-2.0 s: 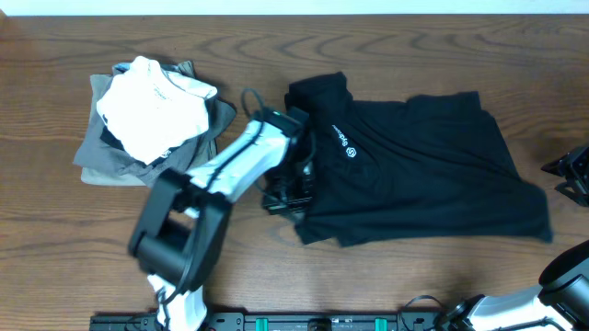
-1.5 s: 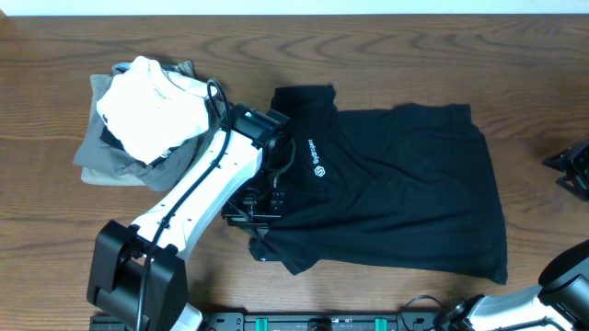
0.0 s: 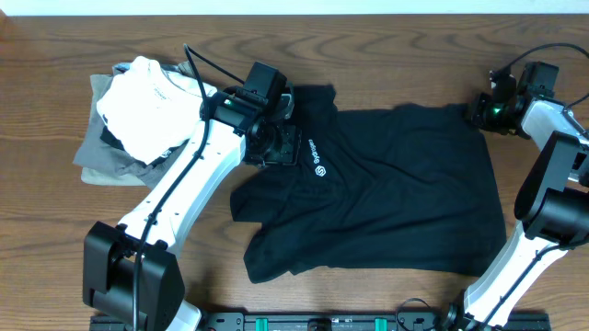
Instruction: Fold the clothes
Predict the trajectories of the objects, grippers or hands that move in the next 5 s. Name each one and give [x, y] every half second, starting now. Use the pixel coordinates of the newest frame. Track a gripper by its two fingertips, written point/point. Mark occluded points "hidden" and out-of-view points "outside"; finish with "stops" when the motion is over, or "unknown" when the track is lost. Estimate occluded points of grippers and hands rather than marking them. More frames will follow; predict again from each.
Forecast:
black T-shirt with white logo: [377, 188] [388, 180] [388, 182] [387, 184] [387, 183] [384, 179] [375, 169] [375, 171] [375, 172] [385, 171] [397, 171]
robot's left gripper: [274, 155]/[299, 157] [278, 139]/[307, 143] [281, 112]/[314, 120] [289, 91]/[315, 98] [303, 87]/[310, 89] [285, 53]/[286, 53] [262, 36]/[263, 36] [236, 31]/[265, 35] [257, 92]/[286, 97] [258, 102]/[293, 109] [264, 109]/[296, 116]
robot's right gripper: [465, 113]/[465, 113] [536, 94]/[536, 94] [524, 106]/[540, 116] [506, 127]/[519, 137] [504, 131]/[516, 140] [504, 131]/[516, 140] [503, 131]/[517, 141] [500, 137]/[513, 148] [484, 142]/[485, 142] [495, 149]/[495, 149] [529, 166]/[529, 166]

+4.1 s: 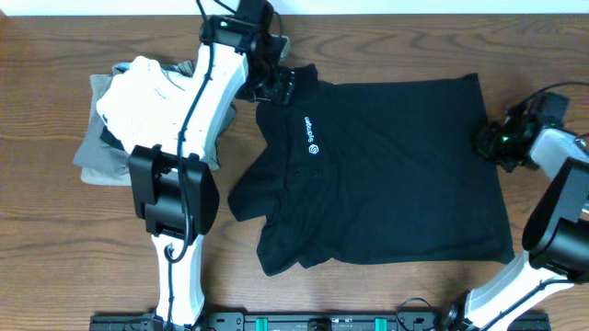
black T-shirt with white logo: [375, 172] [387, 171] [399, 171] [408, 170] [405, 168] [401, 165] [405, 167] [405, 167] [405, 167] [412, 167] [428, 167]
robot's left gripper: [261, 95]/[292, 101] [258, 102]/[293, 109] [270, 117]/[300, 126] [295, 145]/[312, 154] [283, 132]/[284, 132] [234, 109]/[266, 122] [229, 94]/[269, 109] [236, 118]/[275, 132] [240, 148]/[278, 160] stops
robot's right gripper: [475, 147]/[475, 147] [508, 155]/[508, 155] [528, 166]/[528, 166] [528, 167]/[528, 167] [528, 168]/[528, 168] [524, 165]/[527, 169] [536, 161]/[546, 174] [533, 170]/[533, 170] [542, 181]/[542, 181] [518, 197]/[518, 197] [551, 190]/[551, 190]

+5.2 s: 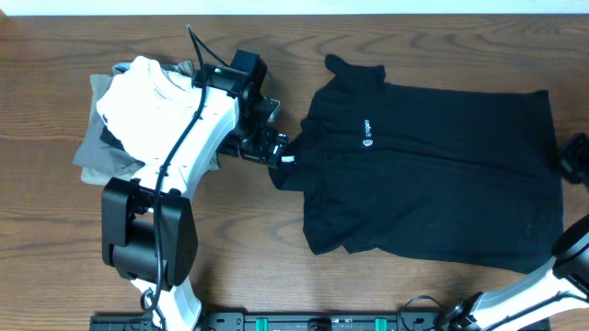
robot's left gripper: [242, 156]/[278, 167] [247, 174]/[271, 179] [246, 166]/[283, 174] [294, 243]/[325, 251] [313, 237]/[319, 238] [304, 212]/[305, 213] [305, 214]/[321, 221] [302, 225]/[322, 234] [313, 232]/[333, 240] [314, 241]/[314, 241] [318, 194]/[319, 194]
robot's right gripper: [552, 162]/[554, 165] [561, 135]/[569, 144] [526, 143]/[537, 153] [509, 151]/[522, 160] [513, 151]/[526, 160] [512, 175]/[527, 185] [508, 225]/[512, 231] [487, 236]/[506, 263] [478, 218]/[493, 240] [480, 213]/[494, 234] [481, 212]/[495, 233]

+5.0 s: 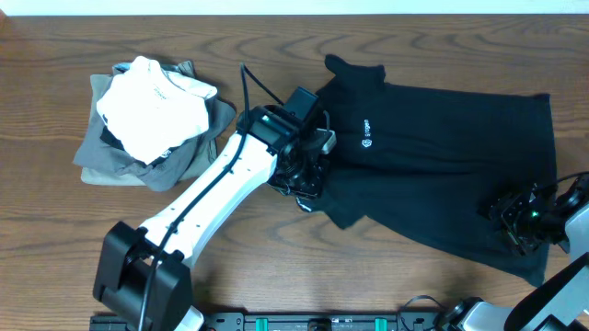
robot's left gripper: [318, 194]/[319, 194] [313, 171]/[314, 171] [278, 187]/[302, 199] [287, 184]/[306, 197] [292, 192]/[305, 201] [284, 213]/[285, 214] [288, 227]/[289, 227] [294, 221]/[294, 221] [293, 223]/[293, 223] [291, 240]/[292, 240] [311, 259]/[312, 260]
robot's right gripper: [481, 212]/[495, 233] [481, 211]/[495, 233] [480, 212]/[495, 233] [481, 211]/[496, 232] [481, 211]/[495, 233] [486, 214]/[500, 236] [504, 240]/[517, 269] [498, 260]/[509, 285] [519, 268]/[519, 268] [543, 255]/[543, 255] [551, 236]/[551, 236]

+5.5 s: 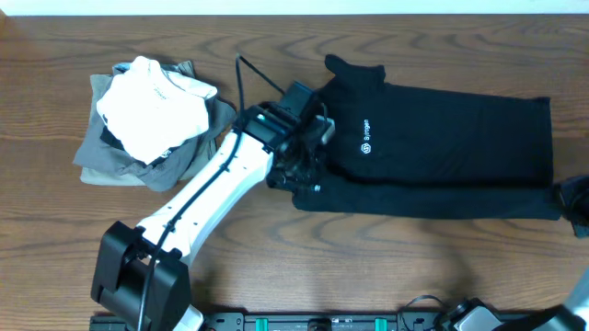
black T-shirt with white logo: [420, 150] [419, 148] [419, 148] [419, 148] [419, 148] [419, 148] [419, 148] [411, 149] [403, 150] [402, 156] [402, 178]
robot's left gripper: [315, 179]/[316, 179] [321, 148]/[322, 149] [285, 141]/[313, 158] [295, 66]/[329, 78] [303, 105]/[331, 111] [276, 151]/[308, 157] [295, 178]/[314, 180] [297, 197]/[298, 197] [282, 195]/[283, 195] [280, 200]/[281, 200] [265, 221]/[273, 221]
robot's right gripper: [560, 189]/[560, 189] [557, 171]/[557, 172] [535, 170]/[541, 187] [516, 116]/[533, 132] [514, 128]/[526, 139] [511, 161]/[529, 182] [511, 164]/[529, 185] [511, 168]/[531, 190] [511, 207]/[526, 232] [522, 232]/[522, 232] [559, 226]/[571, 244]

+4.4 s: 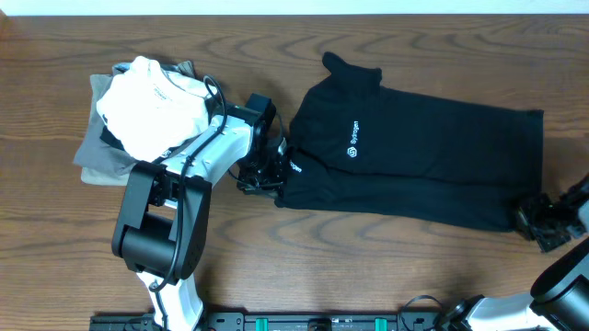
black T-shirt with white logo: [402, 153] [402, 177] [403, 183] stops
robot's left gripper: [281, 198]/[282, 198] [268, 222]/[271, 222] [255, 216]/[277, 215] [290, 114]/[313, 118] [324, 84]/[347, 91] [333, 78]/[349, 84] [338, 85]/[354, 90] [324, 78]/[349, 86] [308, 72]/[333, 78] [321, 83]/[336, 86] [341, 96]/[342, 96]
robot's right gripper: [517, 229]/[517, 229] [560, 230]/[567, 241] [556, 205]/[569, 228] [545, 183]/[558, 205] [537, 179]/[551, 201] [538, 180]/[550, 200] [533, 178]/[545, 197] [532, 178]/[545, 197] [532, 177]/[545, 196] [531, 178]/[544, 197] [529, 173]/[541, 192]

